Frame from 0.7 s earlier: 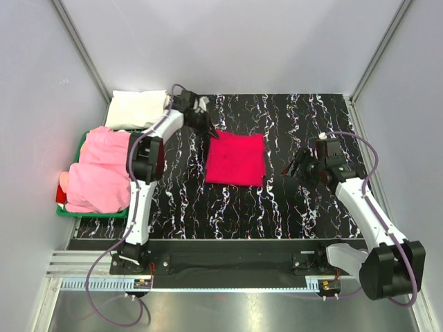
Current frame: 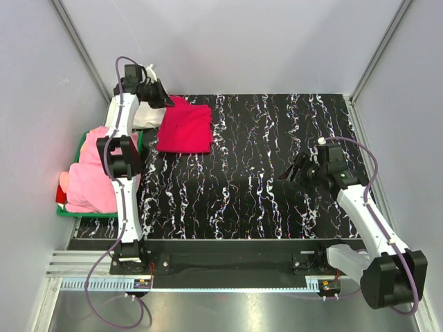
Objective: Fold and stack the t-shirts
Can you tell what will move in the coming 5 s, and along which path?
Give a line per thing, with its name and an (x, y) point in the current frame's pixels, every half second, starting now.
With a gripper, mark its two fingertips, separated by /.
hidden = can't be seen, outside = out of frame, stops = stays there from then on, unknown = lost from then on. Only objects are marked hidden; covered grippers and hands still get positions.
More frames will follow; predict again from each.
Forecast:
folded red t-shirt: (186, 127) (170, 113) (154, 99) (148, 100) (144, 105) (144, 106) (144, 106) (145, 106) (145, 106) (145, 106) (142, 105)
robot's left gripper: (175, 104)/(175, 104) (155, 90)/(155, 89) (139, 74)/(139, 73) (119, 71)/(132, 65) (96, 87)/(111, 75) (118, 94)/(130, 84) (118, 106)/(131, 94) (113, 98)/(126, 86) (113, 103)/(122, 93) (121, 101)/(122, 99) (116, 88)/(116, 88)
robot's right gripper: (279, 178)/(291, 185) (277, 181)/(289, 188) (275, 181)/(286, 188) (273, 181)/(284, 188) (271, 178)/(281, 186) (271, 183)/(282, 190) (271, 183)/(281, 190) (270, 183)/(280, 190) (270, 182)/(280, 189) (269, 184)/(279, 191) (265, 181)/(274, 188)

